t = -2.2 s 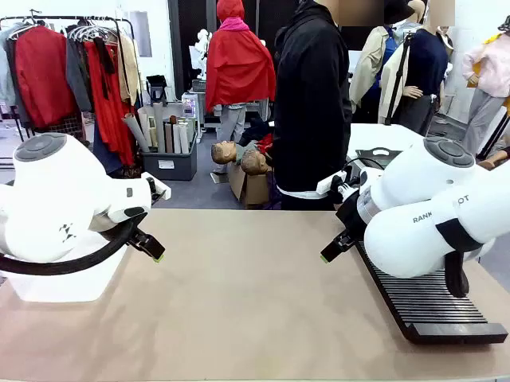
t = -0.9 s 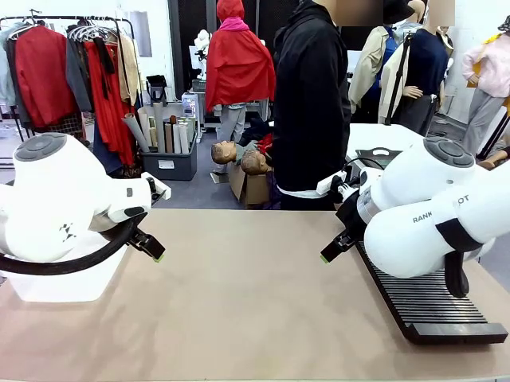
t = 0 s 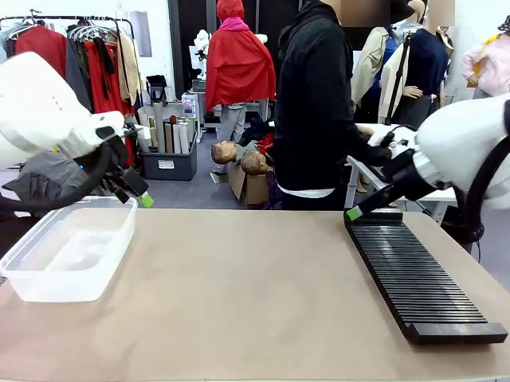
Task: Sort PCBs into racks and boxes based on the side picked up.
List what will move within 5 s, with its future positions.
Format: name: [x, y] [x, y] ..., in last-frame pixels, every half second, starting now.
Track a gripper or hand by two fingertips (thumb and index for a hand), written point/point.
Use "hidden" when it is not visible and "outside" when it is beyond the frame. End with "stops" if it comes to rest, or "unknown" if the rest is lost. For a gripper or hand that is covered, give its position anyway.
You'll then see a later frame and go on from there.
black tray: [386, 161] [384, 156] [380, 150] [338, 161] [295, 171] [273, 178] [255, 185] [247, 190] stops
green circuit board: hidden hidden [378, 154] [327, 163] [276, 172] [252, 180] [234, 187] [228, 189] [240, 177] [249, 166] [249, 178]
green circuit board: hidden hidden [372, 146] [339, 157] [306, 168] [287, 176] [272, 184] [265, 190] stops
hand on the left: outside outside [379, 158]/[377, 164] [312, 164]/[311, 171] [245, 171]/[244, 178] [231, 176]/[223, 183] [232, 180]/[213, 187] [232, 182]/[214, 186] [239, 172]/[229, 175] [252, 159]/[239, 166] [253, 170]/[240, 176]
hand on the right: [373, 132]/[375, 138] [370, 134]/[369, 139] [361, 131]/[356, 135] [345, 146]/[346, 150] [330, 160]/[336, 165] [318, 169]/[323, 175] [308, 177]/[309, 184] [305, 183]/[304, 191] [308, 184]/[307, 193] [306, 184]/[306, 193] [303, 184]/[303, 193]
robot's left gripper: [147, 203]/[127, 199] [115, 174]/[95, 178] [85, 164]/[68, 171] [77, 164]/[61, 174] [64, 164]/[50, 174] stops
robot's right gripper: [370, 206]/[352, 213] [383, 194]/[371, 193] [404, 188]/[397, 182] [420, 186]/[418, 173] [429, 185]/[428, 170] stops

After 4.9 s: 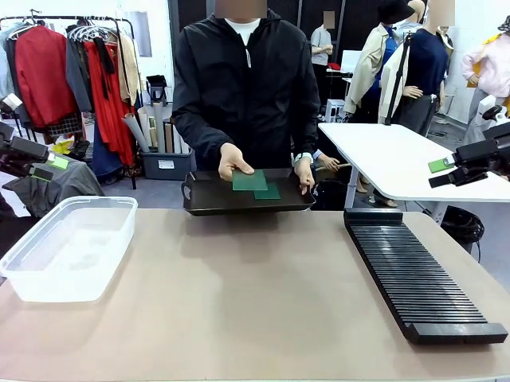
green circuit board: [249, 180] [249, 169] [249, 176] [249, 183] [248, 185] [247, 185] [246, 185] [243, 187] [241, 190] stops
hand on the left: [253, 172]/[240, 177] [253, 162]/[239, 168] [253, 169]/[239, 174] [253, 175]/[239, 179] [253, 177]/[238, 181] [251, 177]/[237, 182] [250, 177]/[236, 182] [249, 179]/[234, 183] [247, 181]/[232, 184] stops
robot's left gripper: [65, 167]/[52, 176] [65, 167]/[52, 176] [78, 165]/[68, 180] [97, 166]/[94, 188] [132, 170]/[130, 193] [166, 179]/[163, 204] [190, 170]/[189, 201] [203, 177]/[202, 209] [214, 182]/[213, 213] [224, 184]/[223, 214] [234, 185]/[232, 215]

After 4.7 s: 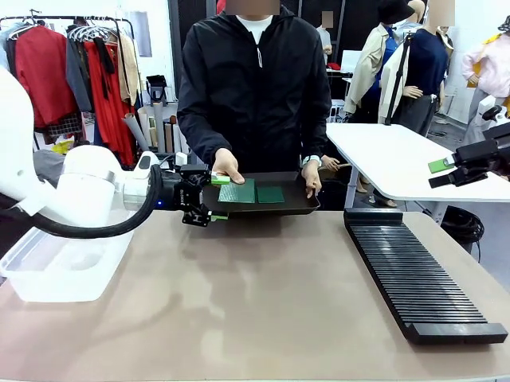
green circuit board: [237, 190] [240, 192] [239, 193] [238, 193] [237, 194] [237, 194] [237, 194] [237, 194] [237, 194] [230, 191] [186, 166]
hand on the left: [244, 182]/[229, 185] [246, 183]/[231, 186] [245, 183]/[230, 187] [243, 184]/[228, 187] [242, 184]/[227, 187] [242, 184]/[227, 187] [241, 180]/[229, 184] [229, 174]/[222, 183] [201, 179]/[194, 187] [192, 177]/[186, 189] [195, 186]/[194, 196]
hand on the right: [310, 189]/[309, 197] [309, 188]/[308, 197] [309, 188]/[308, 197] [308, 188]/[307, 197] [307, 188]/[306, 197] [306, 187]/[305, 197] [304, 187]/[303, 196] [303, 188]/[302, 197] [305, 188]/[305, 198] [312, 185]/[311, 195] [297, 174]/[317, 185]
robot's left gripper: [230, 184]/[228, 214] [234, 186]/[232, 215] [236, 191]/[235, 210] [237, 199]/[237, 203] [237, 201]/[237, 202] [237, 201]/[237, 202] [237, 201]/[237, 202] [237, 201]/[237, 202] [237, 201]/[237, 202] [232, 199]/[232, 200] [185, 170]/[185, 171]

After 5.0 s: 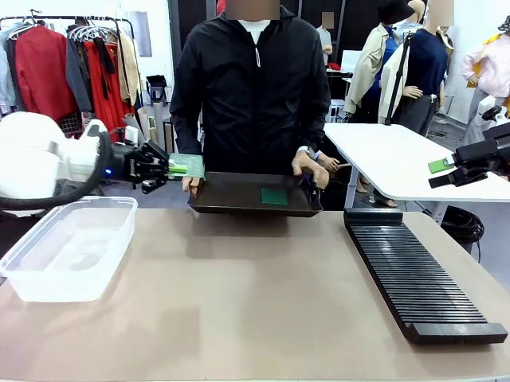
green circuit board: [186, 166] [137, 159] [107, 188] [82, 214] [84, 227] [90, 242] [90, 250] [88, 259] stops
green circuit board: [274, 196] [279, 194] [281, 194] [282, 194] [282, 194] [282, 191] [283, 188] [281, 186] [279, 185] [277, 183] [276, 177]
hand on the left: [195, 186]/[194, 196] [200, 185]/[198, 195] [202, 183]/[201, 193] [204, 181]/[202, 191] [205, 181]/[203, 190] [205, 180]/[203, 189] [204, 180]/[202, 190] [202, 181]/[201, 190] [200, 181]/[197, 190] [198, 181]/[193, 189] [198, 181]/[192, 189]
hand on the right: [297, 174]/[317, 185] [264, 181]/[293, 192] [266, 184]/[295, 193] [269, 186]/[297, 193] [271, 187]/[297, 193] [271, 186]/[297, 189] [270, 184]/[297, 185] [273, 182]/[294, 183] [273, 178]/[291, 180] [273, 174]/[289, 177] [272, 169]/[288, 172]
robot's left gripper: [185, 170]/[185, 171] [137, 166]/[136, 167] [94, 196]/[94, 196] [80, 218]/[79, 218] [79, 229]/[78, 229] [88, 247]/[87, 247] [93, 246]/[78, 250] [96, 231]/[64, 237] [96, 215]/[59, 220] stops

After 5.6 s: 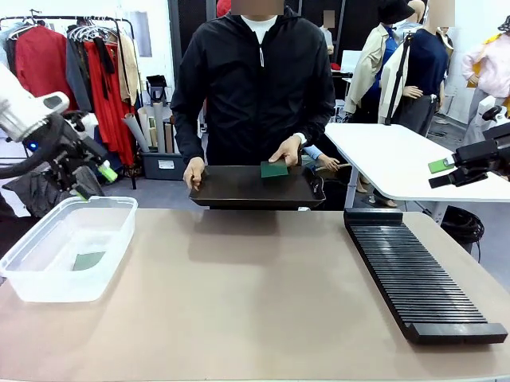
green circuit board: [274, 168] [271, 147] [268, 149] [263, 161] [256, 176] [253, 177] [253, 178] [253, 183] [252, 185] stops
hand on the left: [197, 181]/[191, 189] [197, 180]/[193, 189] [199, 179]/[194, 189] [201, 179]/[195, 189] [198, 179]/[193, 189] [193, 180]/[188, 190] [189, 183]/[184, 191] [187, 185]/[182, 193] [190, 184]/[184, 193] stops
hand on the right: [269, 161]/[285, 166] [266, 142]/[278, 150] [261, 143]/[276, 153] [256, 153]/[272, 161] [249, 166]/[267, 172] [246, 168]/[265, 174] [245, 169]/[265, 175] [245, 173]/[265, 178] [245, 175]/[264, 180] stops
robot's left gripper: [113, 183]/[88, 200] [106, 149]/[101, 173] [93, 136]/[96, 162] [94, 136]/[96, 163] [94, 136]/[96, 163] [94, 136]/[96, 163] [96, 137]/[98, 164] [120, 148]/[121, 177] [138, 154]/[138, 184] [159, 166]/[159, 196] [182, 177]/[182, 207]

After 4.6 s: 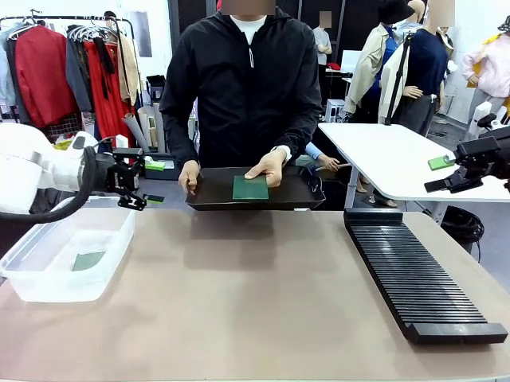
robot's left gripper: [163, 169]/[164, 199] [186, 177]/[187, 207] [207, 182]/[208, 213] [228, 181]/[227, 211] [242, 177]/[241, 207] [245, 179]/[244, 207] [249, 186]/[248, 202] [250, 195]/[250, 196] stops

